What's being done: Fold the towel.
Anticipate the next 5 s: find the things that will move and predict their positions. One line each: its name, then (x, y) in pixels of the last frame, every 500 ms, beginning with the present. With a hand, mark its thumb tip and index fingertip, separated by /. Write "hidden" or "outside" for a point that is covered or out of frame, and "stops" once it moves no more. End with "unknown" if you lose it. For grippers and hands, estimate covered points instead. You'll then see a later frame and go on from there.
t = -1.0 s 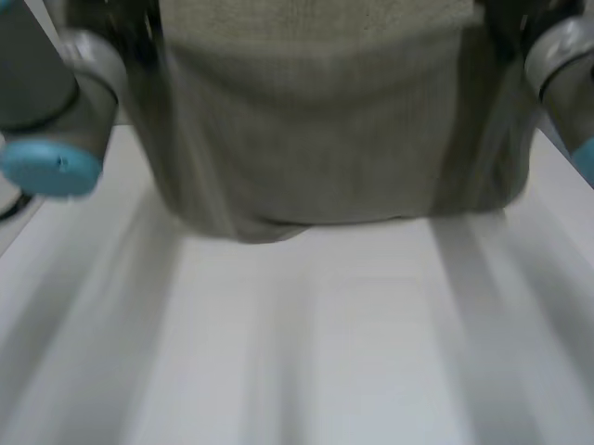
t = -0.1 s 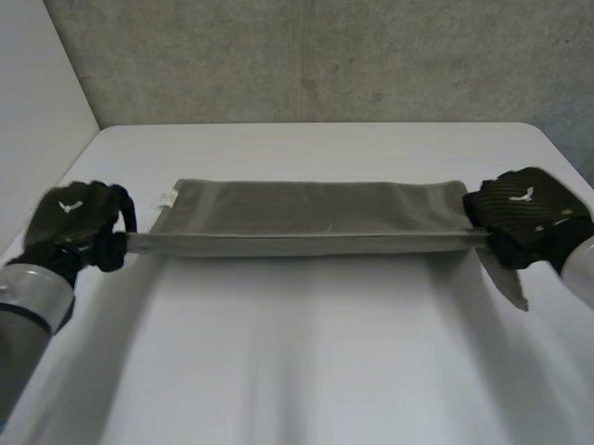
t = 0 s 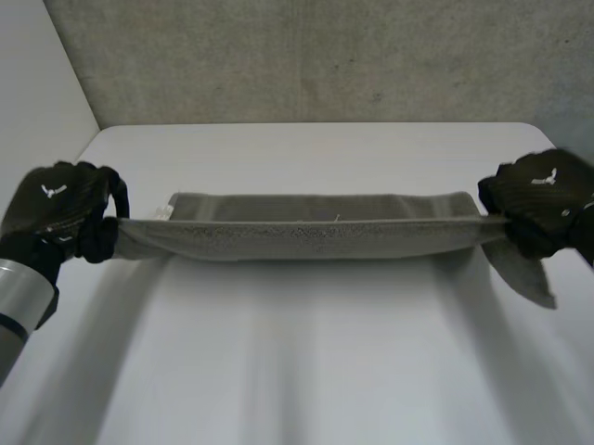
grey towel: (320, 229) (312, 260) (323, 241) (325, 247) (325, 247) (404, 256) (336, 252) (327, 257) (344, 264) (345, 271) (324, 276)
left black robot hand: (113, 228)/(124, 217) (160, 213)/(169, 199) (194, 195)/(202, 181) (183, 215)/(181, 143) (175, 244)/(162, 167) (175, 248)/(163, 171) (185, 250)/(174, 172) (204, 262)/(197, 182) (217, 271)/(214, 189) (237, 277)/(239, 193) (266, 282)/(273, 196)
right black robot hand: (507, 228)/(490, 211) (457, 225)/(436, 210) (449, 197)/(426, 177) (473, 226)/(440, 172) (482, 297)/(466, 252) (590, 267)/(581, 232) (290, 227)/(267, 200) (392, 282)/(367, 248) (456, 301)/(434, 267) (442, 293)/(420, 248) (393, 285)/(367, 215)

